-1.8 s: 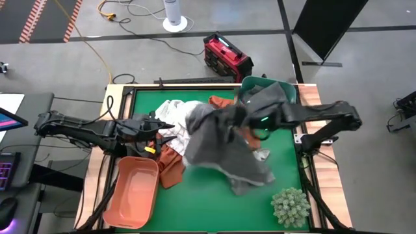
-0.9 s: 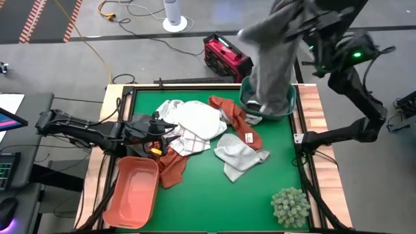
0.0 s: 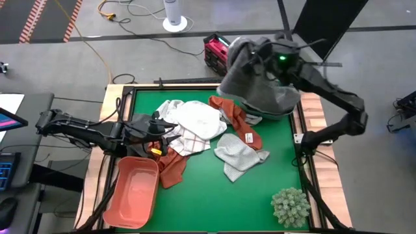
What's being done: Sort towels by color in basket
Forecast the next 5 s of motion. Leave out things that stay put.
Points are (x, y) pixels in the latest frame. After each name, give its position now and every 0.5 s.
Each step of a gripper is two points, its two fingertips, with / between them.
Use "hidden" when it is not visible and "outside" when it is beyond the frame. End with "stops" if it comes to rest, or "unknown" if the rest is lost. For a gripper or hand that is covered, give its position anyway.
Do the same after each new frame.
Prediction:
large grey towel: (257, 79) (259, 88) (262, 95) (262, 100) (262, 100) (262, 100) (263, 100) (266, 99) stops
robot's right gripper: (248, 40)/(248, 40) (236, 35)/(236, 34) (277, 67)/(277, 67) (281, 87)/(281, 87) (269, 96)/(270, 96) (270, 99)/(274, 95) (261, 101)/(267, 95) (264, 112)/(269, 108) (264, 90)/(270, 87) (266, 101)/(270, 100) (263, 95)/(267, 93)

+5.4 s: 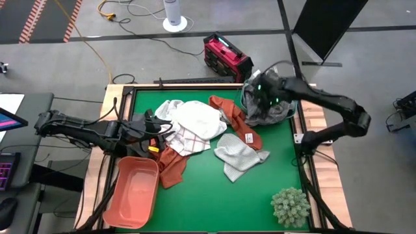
robot's right gripper: (259, 106)/(262, 100) (255, 123)/(255, 111) (256, 115)/(257, 105) (263, 103)/(263, 102) (266, 100)/(267, 100) (258, 106)/(260, 105) (263, 87)/(270, 83) (262, 73)/(269, 68) (255, 80)/(260, 76) (261, 81)/(261, 80) (265, 102)/(266, 101)

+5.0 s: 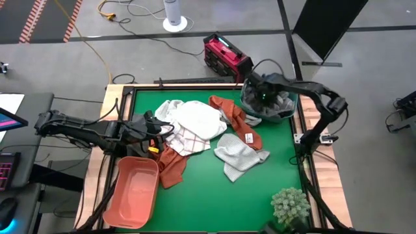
robot's right gripper: (265, 102)/(266, 101) (266, 99)/(270, 95) (280, 75)/(289, 68) (279, 86)/(282, 76) (276, 88)/(276, 86) (260, 104)/(260, 104) (264, 106)/(266, 101) (265, 117)/(268, 108) (271, 108)/(272, 106) (264, 112)/(268, 108) (261, 93)/(269, 86)

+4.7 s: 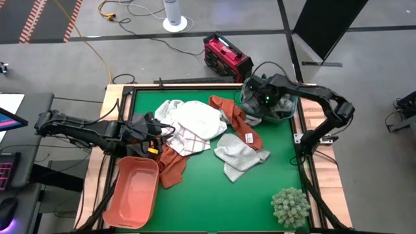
rust orange towel: (168, 161) (168, 161) (168, 161) (168, 161) (168, 161) (166, 161) (164, 160) (160, 161) (145, 168) (132, 177) (134, 186)
robot's left gripper: (171, 126)/(173, 135) (171, 126)/(173, 135) (173, 124)/(176, 133) (176, 133)/(178, 142) (172, 151)/(174, 159) (164, 154)/(164, 161) (171, 158)/(170, 158) (143, 154)/(143, 154) (118, 163)/(118, 163) (118, 171)/(118, 171) (132, 194)/(132, 194)
robot's right gripper: (266, 108)/(272, 102) (257, 94)/(264, 87) (233, 121)/(238, 113) (226, 123)/(231, 114) (228, 123)/(233, 113) (228, 124)/(233, 114) (228, 124)/(233, 115) (229, 124)/(234, 114) (231, 124)/(236, 115) (232, 124)/(237, 115) (232, 120)/(237, 112)

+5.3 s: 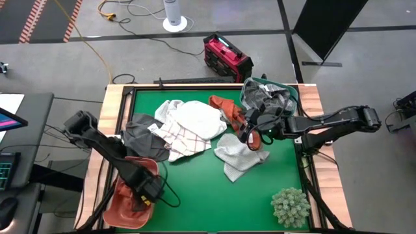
dark grey towel: (146, 137) (146, 137) (146, 137) (146, 137) (146, 138) (146, 138) (146, 137) (154, 135) (166, 134) (185, 144) (183, 144)
robot's left gripper: (139, 195)/(139, 197) (140, 186)/(139, 196) (157, 154)/(158, 164) (145, 131)/(147, 140) (136, 137)/(137, 145) (148, 139)/(148, 139) (149, 135)/(149, 135) (138, 127)/(138, 127) (166, 121)/(166, 121) (211, 131)/(211, 131) (209, 127)/(208, 135)
robot's right gripper: (232, 119)/(237, 111) (232, 120)/(237, 111) (231, 119)/(237, 111) (231, 120)/(236, 111) (231, 123)/(236, 114) (231, 123)/(236, 114) (231, 123)/(236, 114) (221, 127)/(226, 117) (208, 134)/(212, 124) (201, 148)/(203, 136) (202, 144)/(202, 144)

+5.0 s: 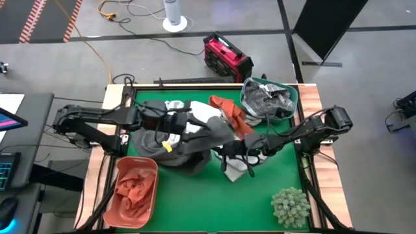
dark grey towel: (183, 144) (181, 147) (183, 148) (177, 158) (171, 168) (165, 178) (149, 170) (155, 175) stops
robot's left gripper: (209, 127)/(208, 135) (189, 145)/(189, 156) (193, 161)/(192, 171) (197, 164)/(197, 170) (198, 166)/(198, 166) (139, 160)/(139, 160) (130, 154)/(130, 154) (134, 191)/(134, 191) (132, 203)/(132, 203) (134, 195)/(134, 203) (129, 194)/(130, 203)
robot's right gripper: (202, 144)/(202, 144) (211, 137)/(212, 134) (218, 134)/(219, 126) (223, 134)/(226, 125) (225, 132)/(228, 123) (224, 130)/(228, 121) (225, 131)/(228, 122) (226, 131)/(230, 122) (226, 128)/(229, 119) (224, 125)/(228, 116) (224, 123)/(228, 114)

